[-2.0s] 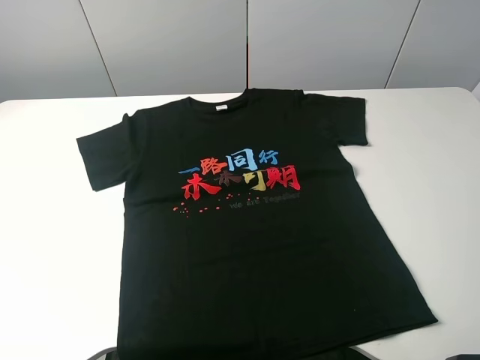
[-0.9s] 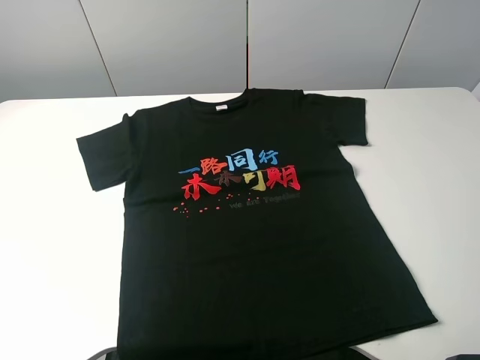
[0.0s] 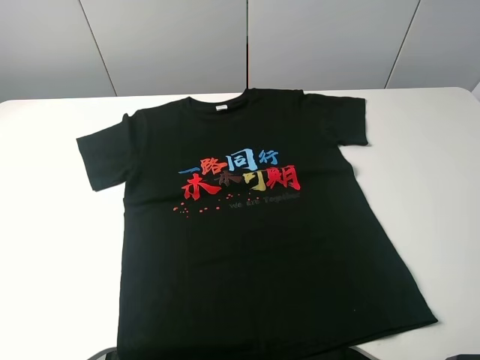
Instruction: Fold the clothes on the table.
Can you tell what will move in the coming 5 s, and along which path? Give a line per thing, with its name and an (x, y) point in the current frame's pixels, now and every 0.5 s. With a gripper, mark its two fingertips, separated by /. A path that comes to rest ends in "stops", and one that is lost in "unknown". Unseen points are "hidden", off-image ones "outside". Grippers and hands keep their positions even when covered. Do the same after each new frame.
left gripper: outside outside outside outside outside (126, 133)/(130, 128) (137, 200)/(140, 196) (139, 215)/(142, 208) (139, 218)/(142, 200) (137, 220)/(140, 191) (137, 220)/(139, 191)
right gripper: outside outside outside outside outside (379, 93)/(372, 82) (347, 118)/(340, 108) (345, 118)/(337, 109) (341, 116)/(334, 106) (340, 116)/(333, 106) (340, 131)/(334, 122)

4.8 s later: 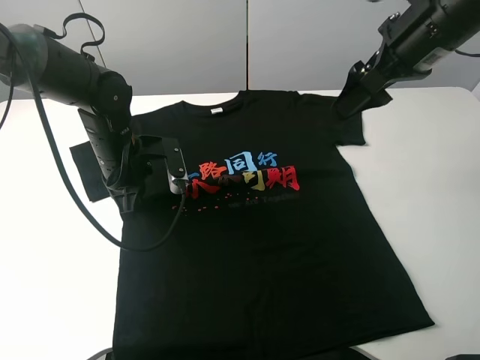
black printed T-shirt: (247, 227) (247, 227) (247, 227) (247, 227) (247, 226) (248, 225) (247, 200) (243, 138) (240, 65) (249, 57) (247, 103)
left gripper: (137, 220)/(139, 191) (137, 220)/(139, 191) (137, 220)/(139, 191) (137, 220)/(139, 191) (137, 219)/(139, 192) (137, 214)/(139, 197) (138, 182)/(140, 177) (140, 117)/(141, 112) (140, 43)/(142, 39) (141, 49)/(142, 44) (122, 84)/(125, 79)
right gripper: (341, 119)/(335, 109) (337, 156)/(333, 149) (323, 175)/(322, 168) (322, 190)/(321, 170) (326, 192)/(325, 169) (327, 184)/(326, 170) (333, 156)/(331, 151) (341, 101)/(340, 96) (345, 34)/(343, 29) (359, 48)/(358, 43) (349, 98)/(347, 92)

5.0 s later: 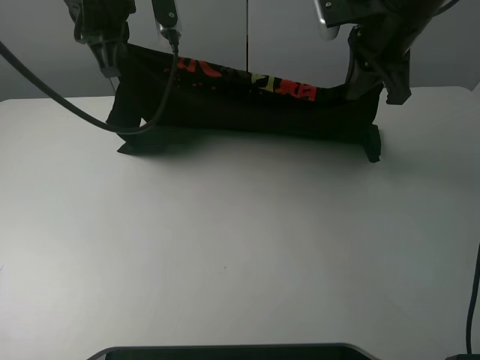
black printed T-shirt: (247, 103) (246, 126) (245, 150) (244, 166) (244, 159) (244, 166) stops
left gripper: (122, 84)/(125, 79) (118, 112)/(120, 108) (113, 141)/(116, 136) (115, 158)/(118, 153) (135, 143)/(137, 139) (138, 142)/(135, 139) (135, 147)/(108, 139) (129, 164)/(96, 157) (124, 182)/(84, 175) (122, 181)/(83, 175) (122, 155)/(81, 154)
right gripper: (349, 98)/(347, 92) (349, 115)/(348, 109) (350, 131)/(348, 125) (348, 140)/(346, 134) (336, 133)/(334, 128) (321, 143)/(325, 138) (312, 143)/(343, 138) (315, 142)/(356, 141) (318, 142)/(370, 145) (316, 167)/(361, 169) (316, 168)/(361, 169)

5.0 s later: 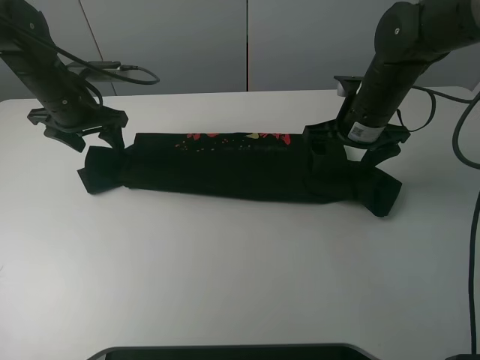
black printed T-shirt: (245, 169) (245, 169) (245, 169) (245, 169) (243, 169) (238, 168) (237, 165) (220, 158) (195, 156) (181, 160) (172, 164)
left gripper: (121, 153)/(81, 152) (128, 154)/(92, 154) (129, 166)/(95, 166) stops
right gripper: (316, 168)/(361, 169) (316, 168)/(361, 169) (316, 167)/(363, 169) (319, 169)/(369, 170) (321, 187)/(361, 188) (332, 189)/(345, 190) (337, 176)/(345, 178) (307, 135)/(314, 138) (247, 124)/(253, 128) (198, 137)/(204, 142) (162, 150)/(168, 155)

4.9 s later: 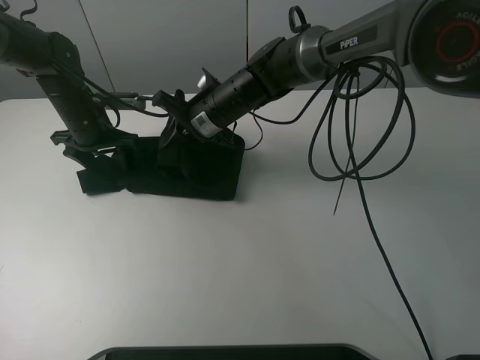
left gripper: (127, 168)/(93, 169) (134, 156)/(102, 157) (137, 122)/(104, 124) (137, 69)/(101, 74) (143, 57)/(107, 59) (162, 88)/(126, 83) (176, 139)/(142, 125) (174, 166)/(140, 149) (172, 165)/(142, 146) (180, 176)/(158, 149) (177, 186)/(162, 156)
right gripper: (163, 148)/(169, 154) (158, 154)/(164, 159) (141, 149)/(159, 159) (116, 136)/(154, 154) (167, 135)/(209, 127) (259, 128)/(304, 115) (319, 121)/(366, 112) (329, 119)/(377, 110) (328, 117)/(376, 109) (327, 115)/(375, 105) (327, 114)/(375, 105)

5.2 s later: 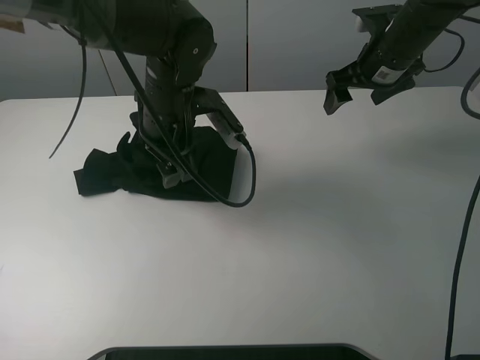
left gripper: (173, 186)/(159, 157) (169, 172)/(145, 150) (145, 160)/(111, 151) (129, 156)/(82, 146) (129, 141)/(82, 125) (140, 144)/(97, 129) (137, 148)/(96, 137) (113, 120)/(69, 111) (89, 65)/(36, 56) outside outside
right gripper: (328, 115)/(375, 105) (328, 116)/(375, 105) (328, 116)/(375, 105) (328, 116)/(375, 105) (327, 116)/(374, 105) (327, 120)/(375, 109) (328, 121)/(375, 111) (334, 106)/(384, 96) (356, 74)/(415, 63) outside outside

